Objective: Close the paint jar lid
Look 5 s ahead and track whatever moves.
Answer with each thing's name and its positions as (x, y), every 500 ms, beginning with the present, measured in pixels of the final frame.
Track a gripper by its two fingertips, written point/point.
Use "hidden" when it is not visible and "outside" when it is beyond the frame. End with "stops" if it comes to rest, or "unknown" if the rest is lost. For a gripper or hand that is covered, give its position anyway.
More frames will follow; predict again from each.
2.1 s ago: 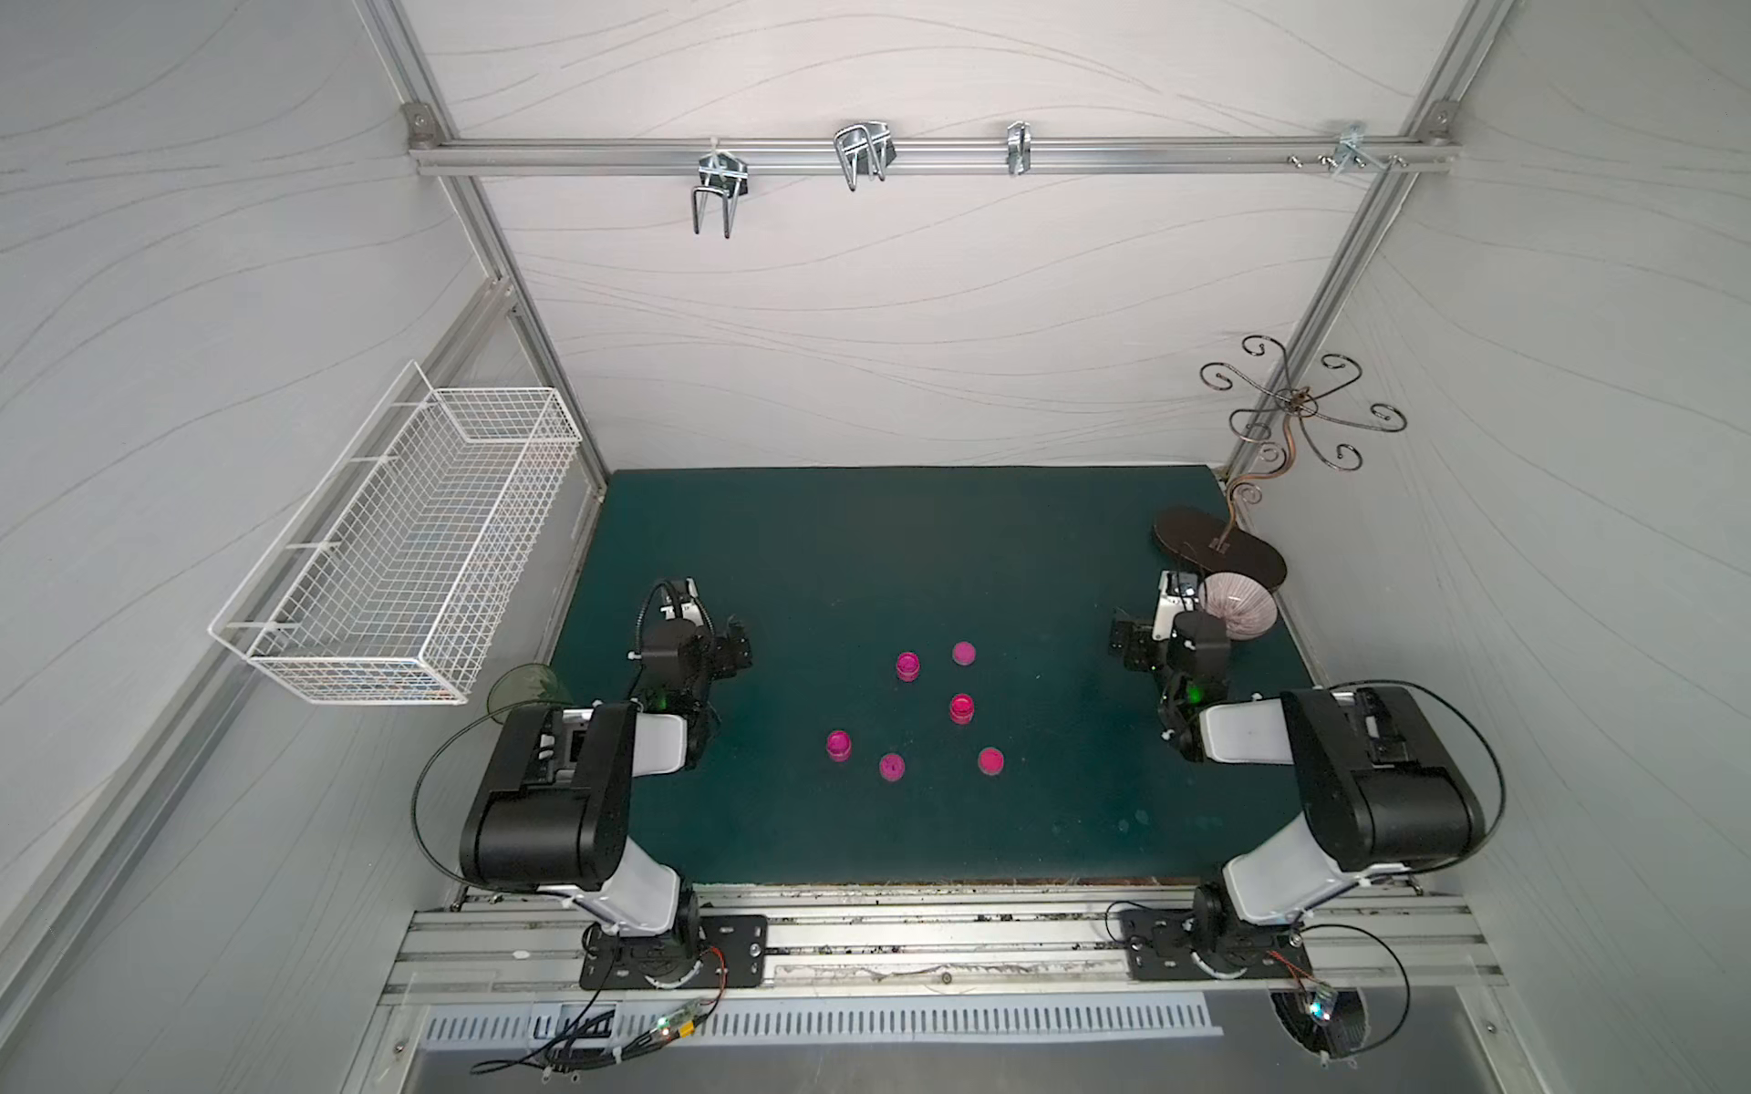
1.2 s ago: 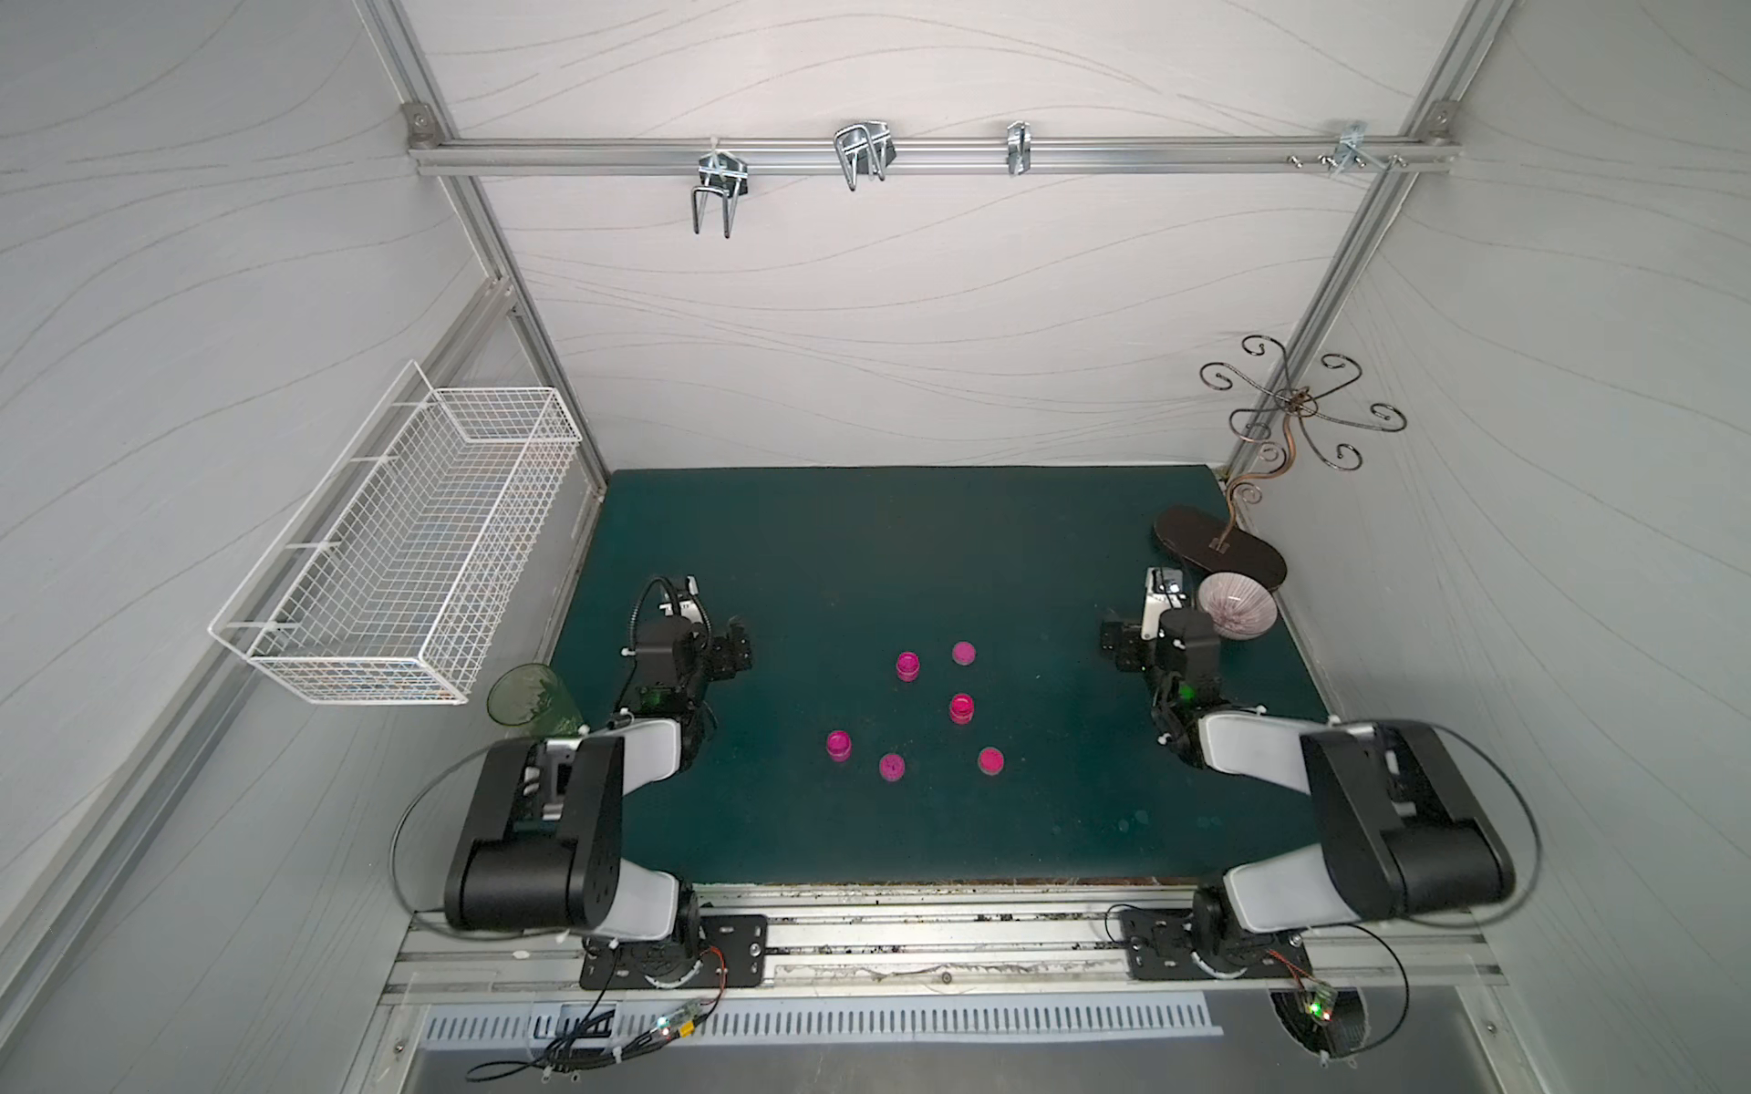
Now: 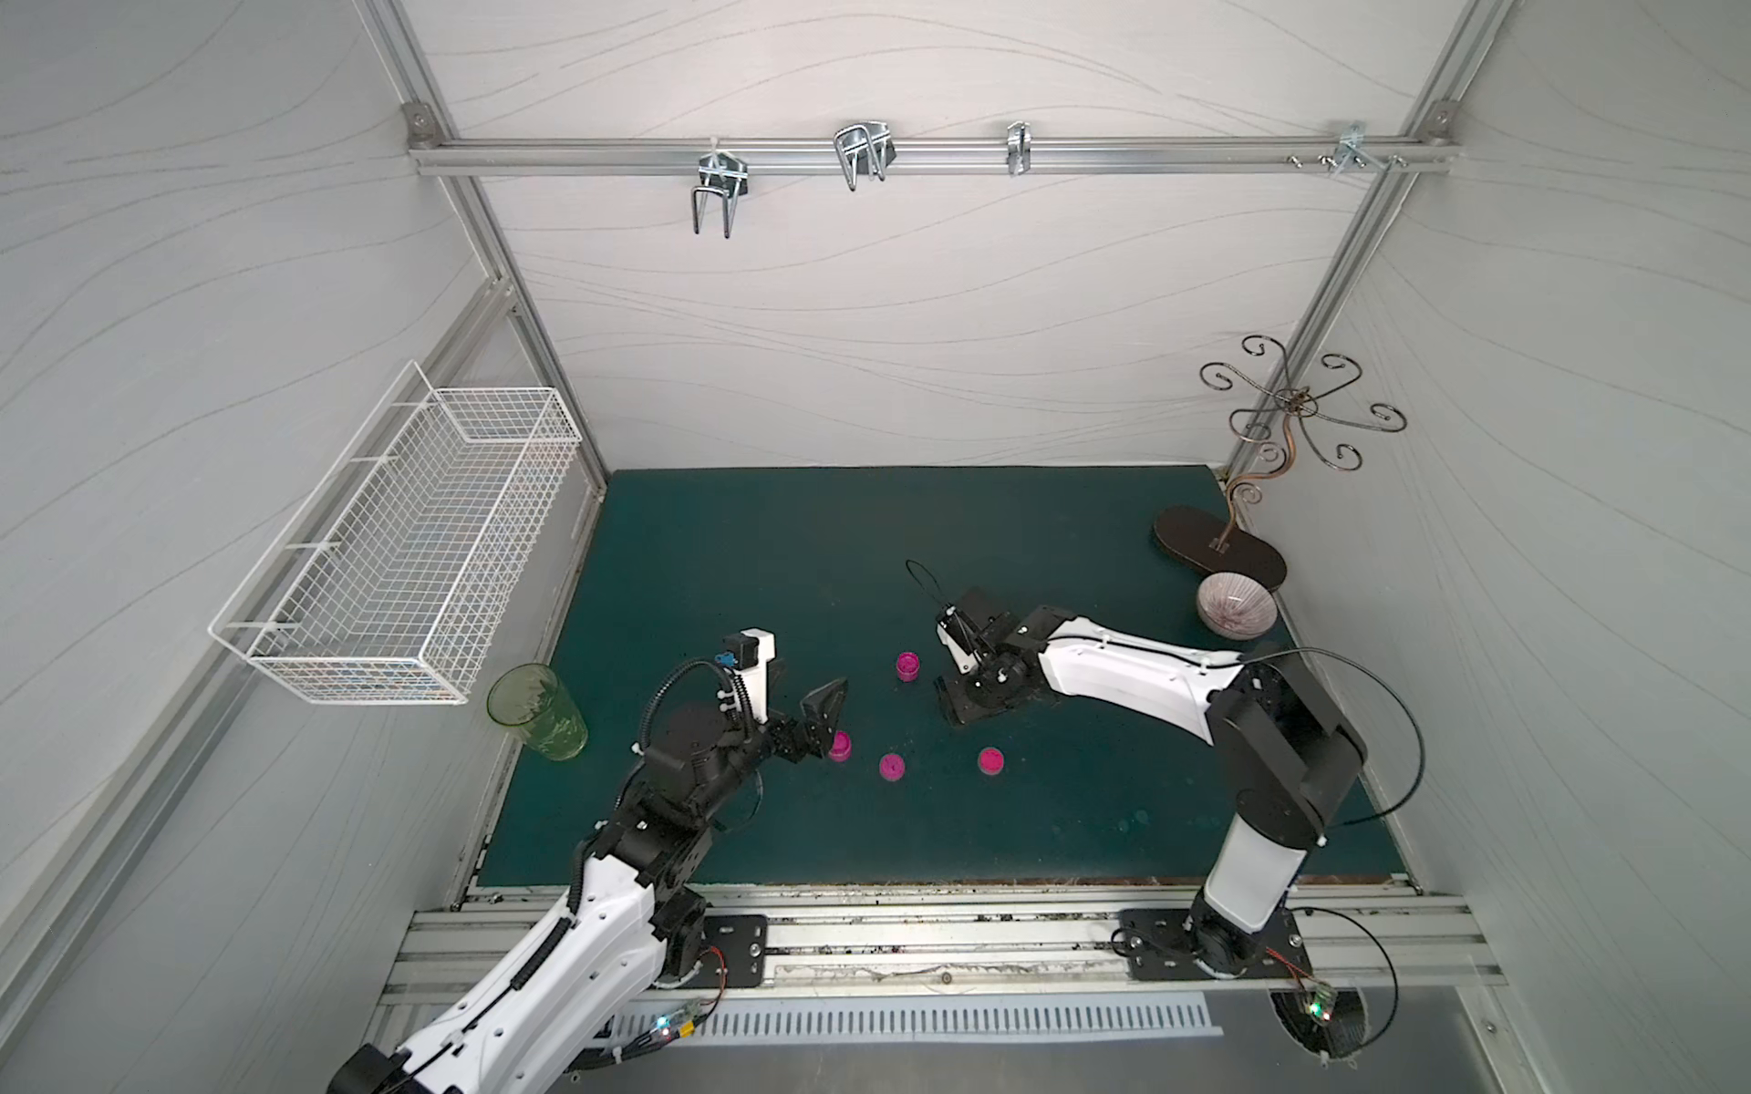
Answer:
pink paint jar: hidden hidden hidden (984, 690) (949, 695) (936, 703) (916, 717) stops
left gripper: (845, 684)/(832, 741) (851, 690)/(836, 744) (855, 696)/(841, 749) (864, 709)/(852, 758) (873, 700)/(900, 744) (906, 689)/(916, 736) (914, 700)/(925, 741) (907, 707)/(925, 743) (908, 715)/(923, 740) stops
right gripper: (958, 722)/(947, 692) (961, 724)/(950, 696) (970, 715)/(959, 696) (989, 698)/(979, 679) (955, 703)/(947, 684) (941, 708)/(933, 692) (925, 719)/(911, 706) (923, 724)/(909, 708) (920, 727)/(906, 711) (925, 726)/(906, 704) (950, 720)/(922, 690)

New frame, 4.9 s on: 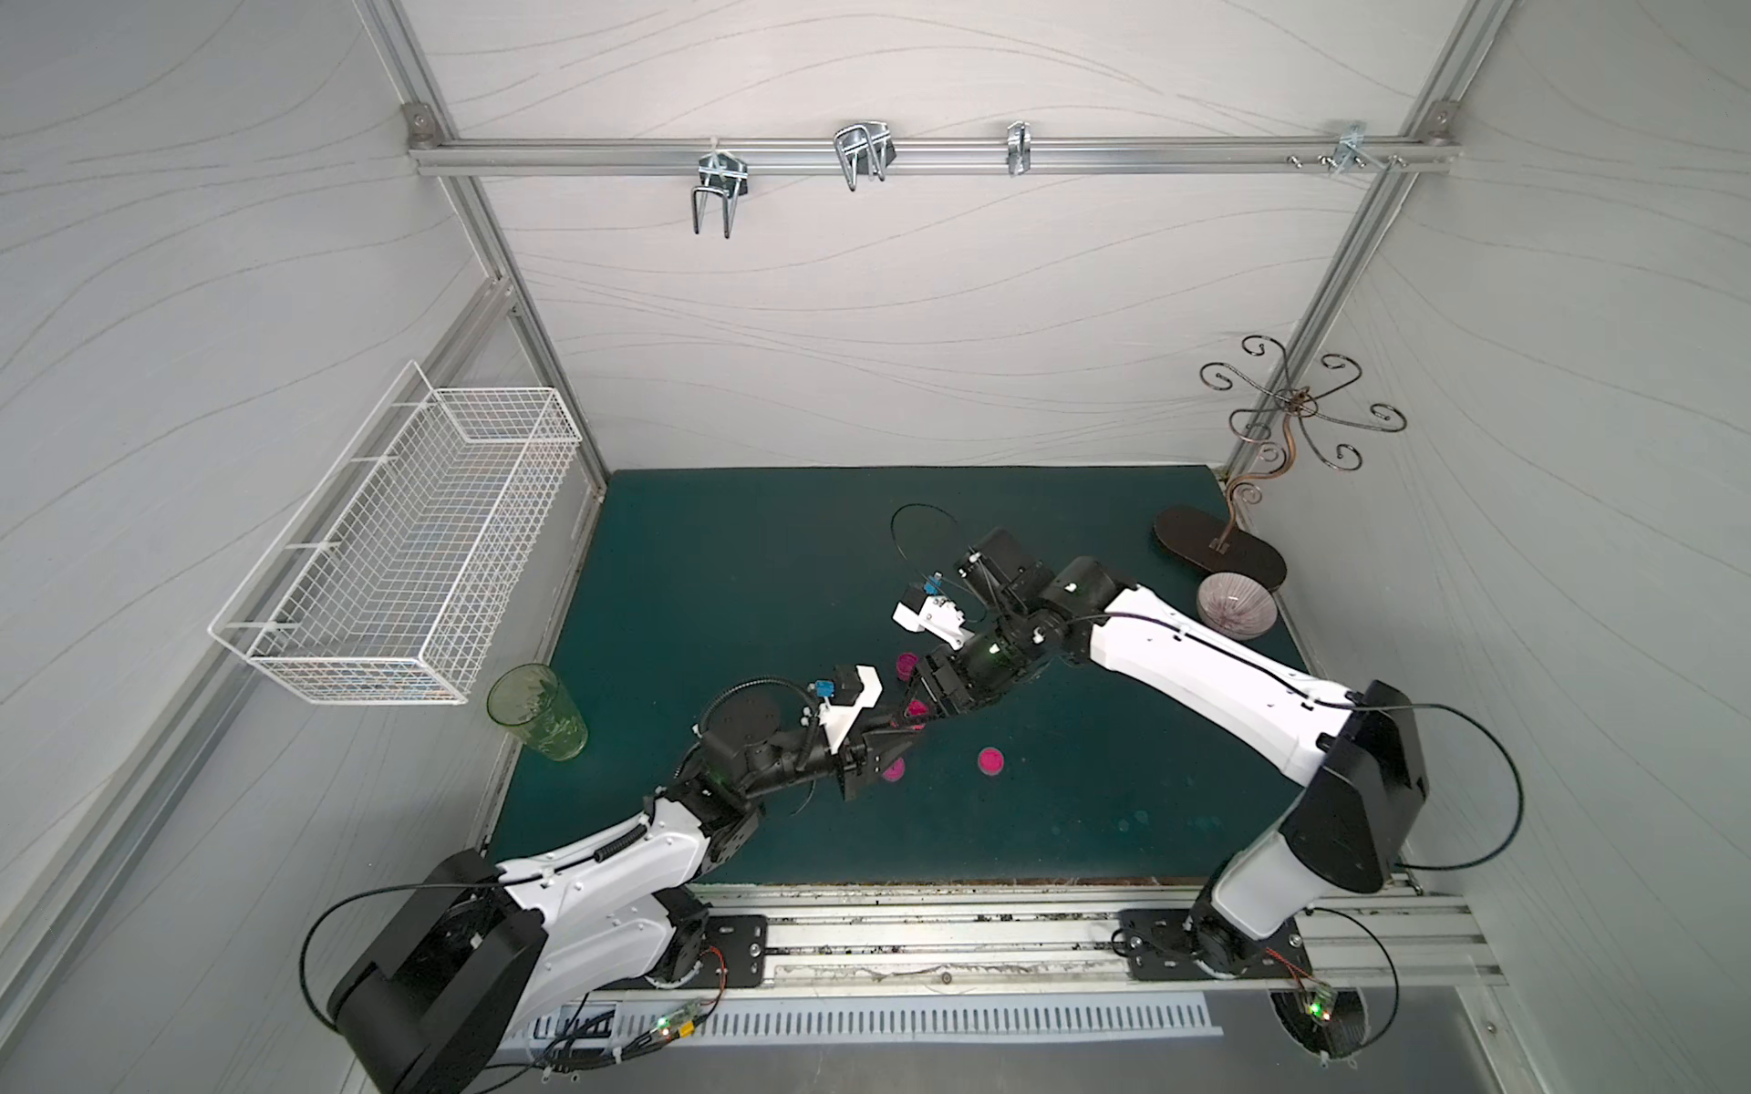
pink jar lid: (990, 760) (990, 760) (990, 760) (990, 760) (990, 760) (990, 760) (990, 760) (981, 706) (944, 692) (929, 699) (914, 707)
right gripper: (938, 719)/(908, 686) (996, 722)/(974, 703) (997, 769)/(977, 739) (997, 767)/(977, 745) (996, 766)/(978, 748) (998, 768)/(981, 751) (999, 769)/(982, 752) (984, 718)/(971, 700) (947, 706)/(933, 686) (933, 712)/(919, 694) (919, 718)/(906, 701)

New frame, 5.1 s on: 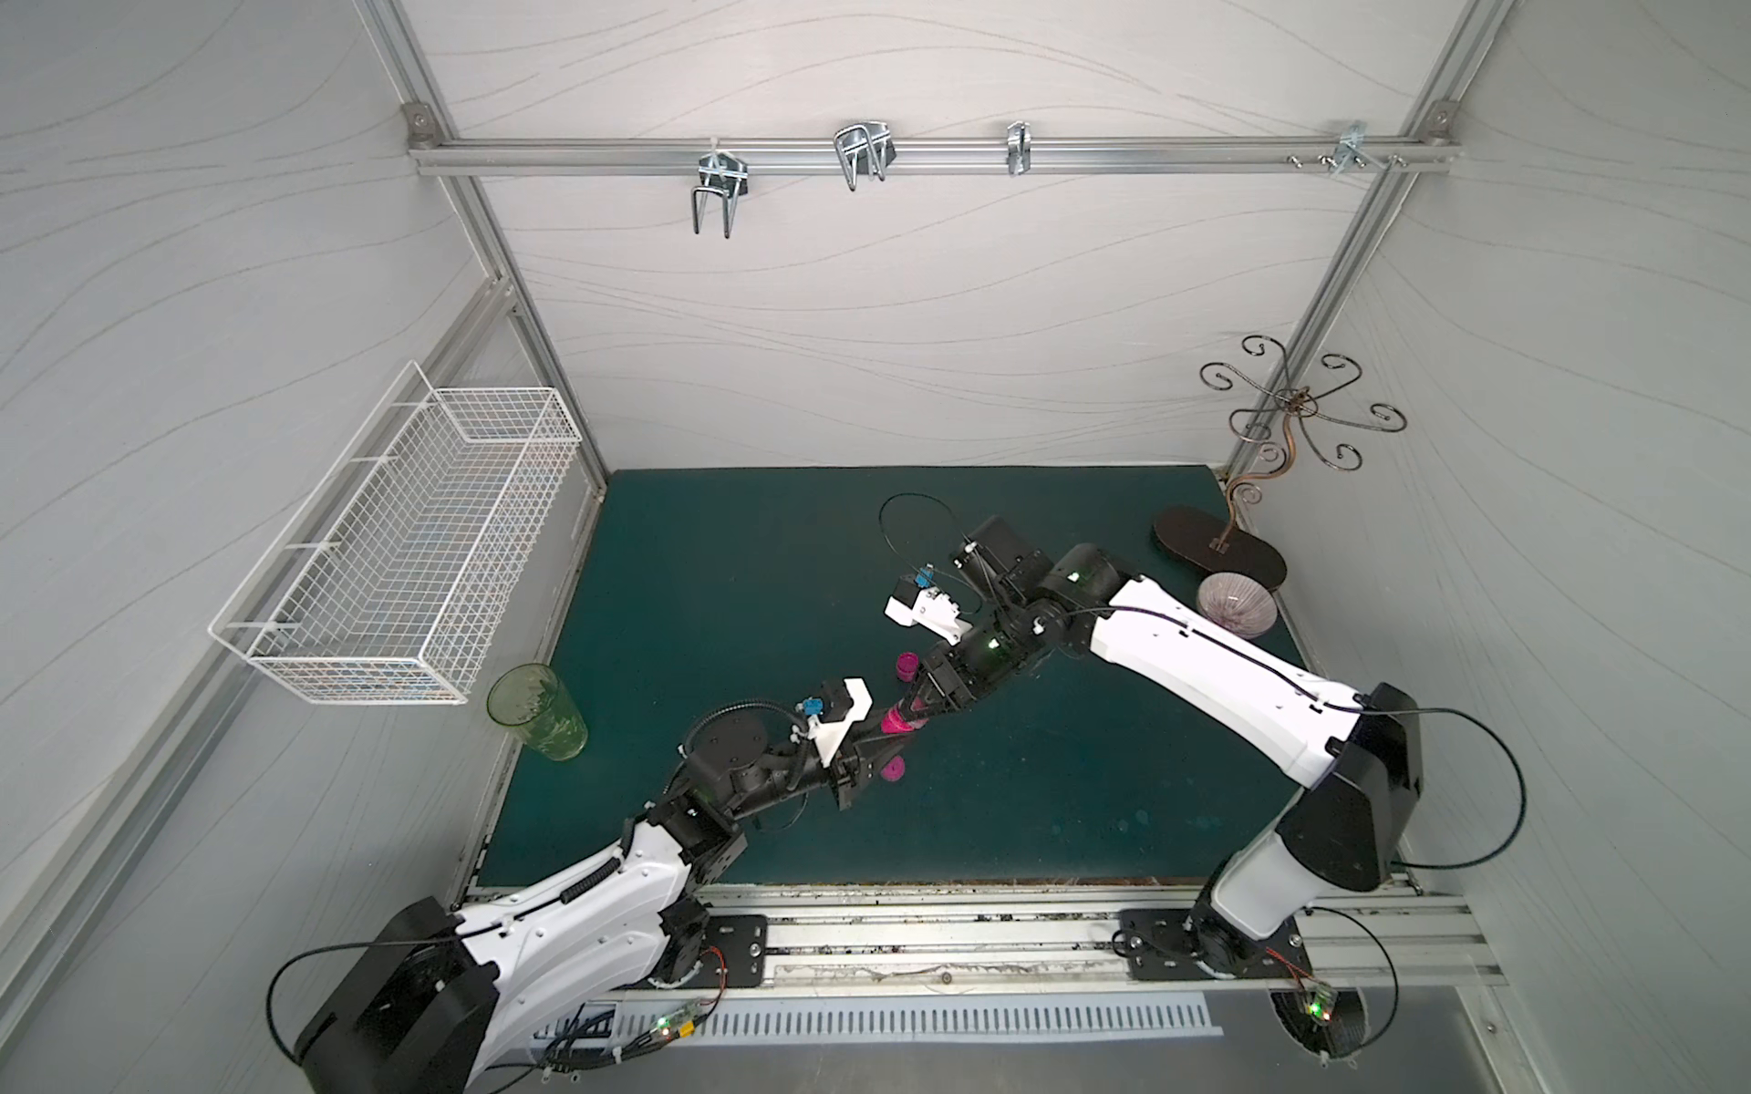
pink paint jar: (897, 722) (897, 728) (897, 738) (896, 752) (893, 759) (890, 760) (875, 746) (875, 756) (877, 759) (876, 753) (866, 718)
pink jar lid: (911, 708) (907, 717) (904, 729) (902, 744) (898, 750) (895, 752) (880, 738) (881, 748) (883, 751) (881, 745) (872, 713)
left gripper: (892, 717)/(911, 736) (892, 723)/(911, 742) (892, 733)/(912, 752) (892, 747)/(912, 766) (890, 753)/(909, 772) (887, 755)/(906, 774) (870, 738)/(891, 757) (870, 748)/(889, 769) (873, 753)/(892, 773) (873, 745)/(892, 767) (860, 711)/(881, 729)
right gripper: (916, 719)/(903, 703) (913, 728)/(899, 712) (911, 738)/(896, 722) (910, 752)/(895, 736) (906, 759)/(893, 742) (903, 760)/(890, 744) (889, 746)/(875, 730) (891, 756)/(875, 739) (891, 760)/(876, 744) (889, 756)/(873, 739) (880, 723)/(863, 706)

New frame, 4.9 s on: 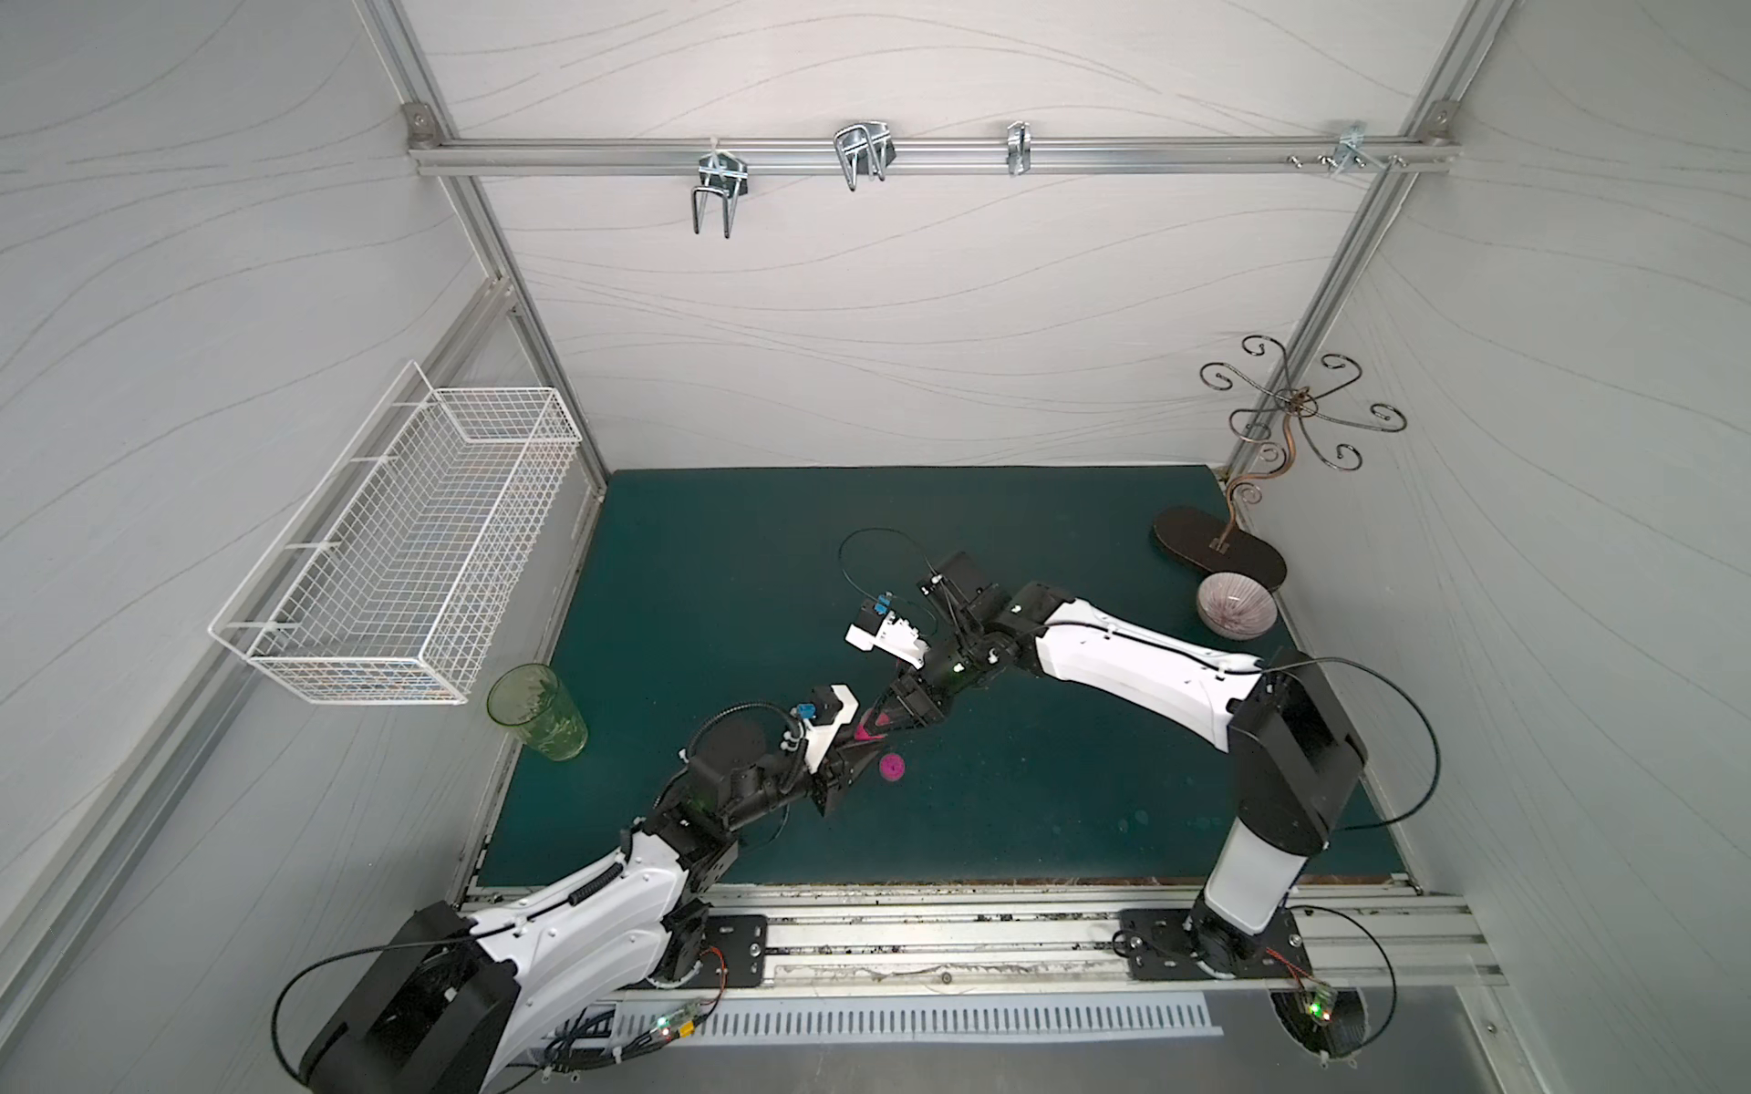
pink paint jar: (865, 730) (873, 670) (867, 645) (885, 650) (890, 644) (892, 636) (894, 618) stops
pink jar lid: (870, 725) (878, 665) (870, 637) (887, 642) (892, 636) (895, 628) (897, 610) stops
left gripper: (859, 722)/(881, 741) (862, 667)/(884, 681) (856, 651)/(881, 662) (874, 650)/(898, 661) (879, 644)/(903, 655) (881, 636)/(906, 647) (883, 618)/(908, 629) stops
right gripper: (878, 733)/(862, 719) (886, 684)/(867, 654) (914, 684)/(897, 662) (905, 665)/(895, 644) (900, 652)/(894, 625) (901, 641)/(891, 618) (905, 621)/(887, 601) (910, 613)/(889, 587) (921, 622)/(911, 604) (908, 622)/(902, 600) (905, 617)/(898, 596)

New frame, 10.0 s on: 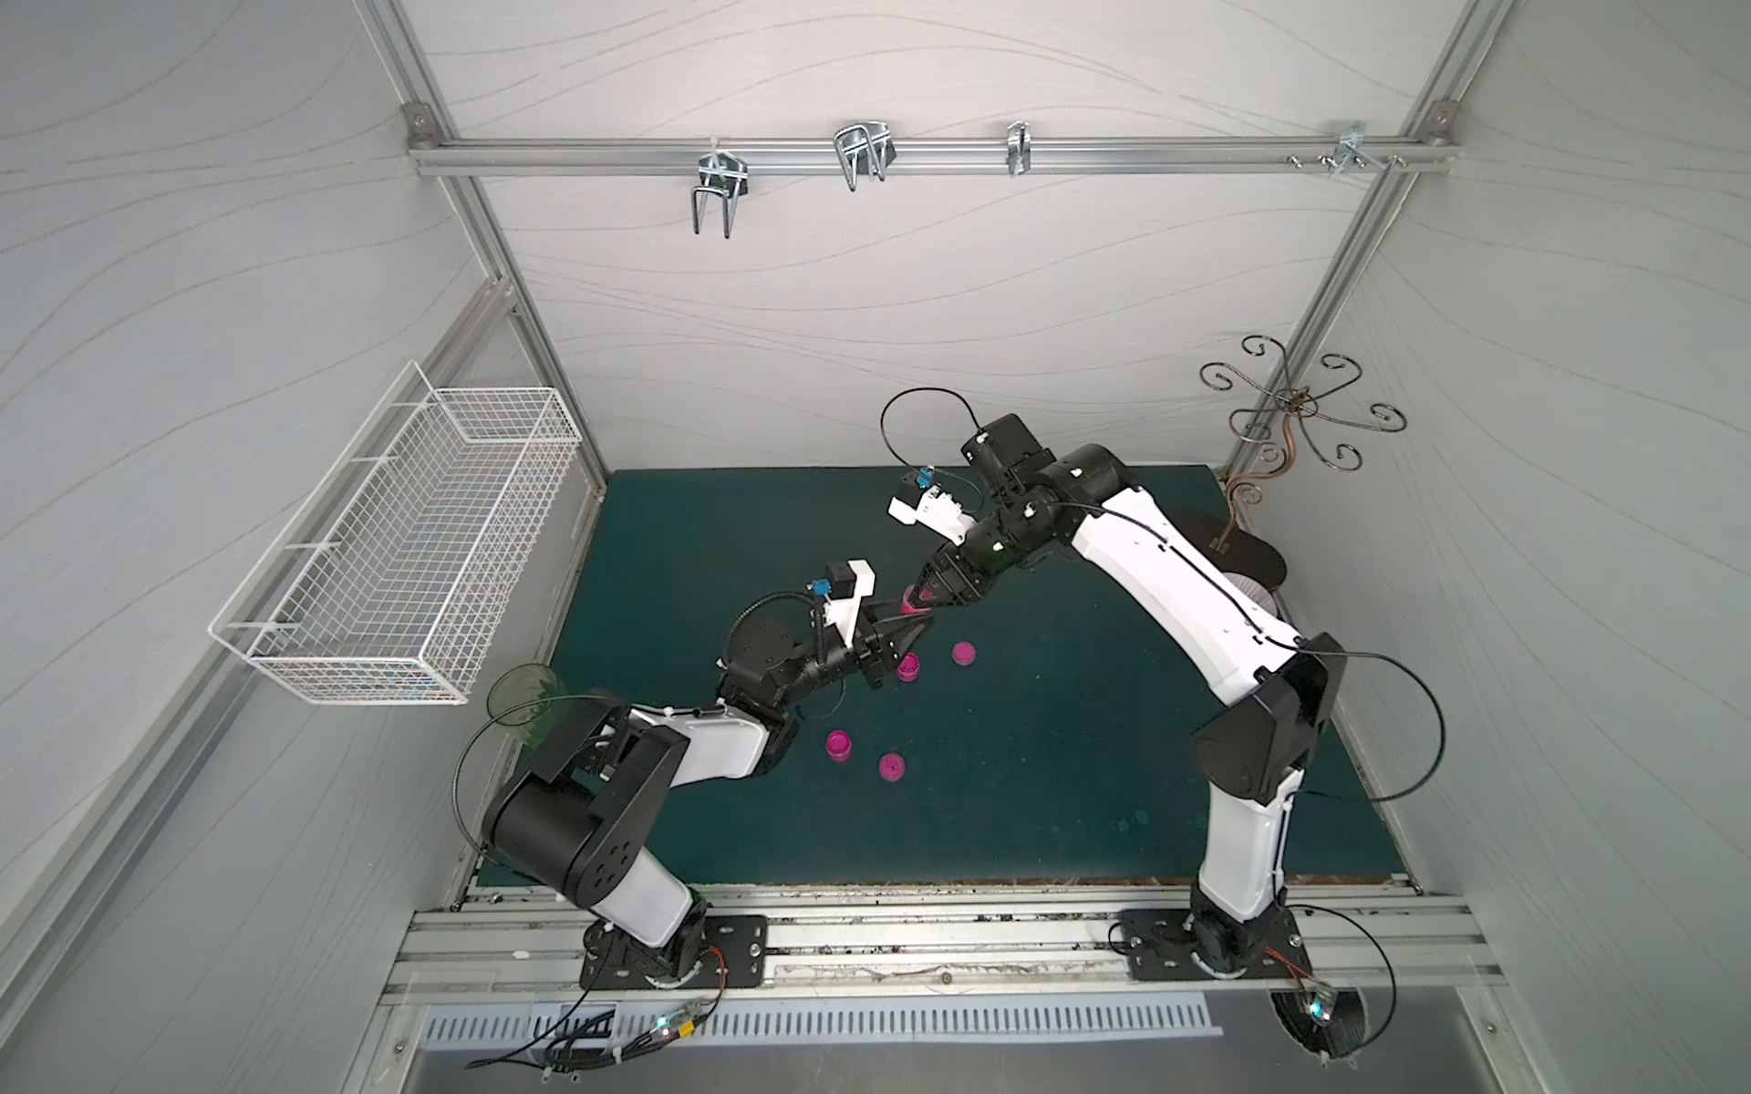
left gripper: (906, 599)/(930, 615) (906, 602)/(929, 618) (906, 604)/(928, 621) (906, 606)/(928, 625) (904, 605)/(926, 622) (897, 598)/(923, 609) (897, 608)/(925, 619) (897, 610)/(925, 621) (897, 610)/(925, 621) (903, 602)/(930, 621) (914, 632)/(895, 686)
right gripper: (922, 607)/(914, 585) (934, 603)/(923, 587) (947, 599)/(933, 588) (930, 613)/(921, 592) (922, 613)/(912, 591) (925, 596)/(910, 575) (942, 578)/(921, 563) (922, 604)/(898, 586) (922, 615)/(900, 588) (928, 610)/(908, 588) (1048, 593)/(1026, 583)

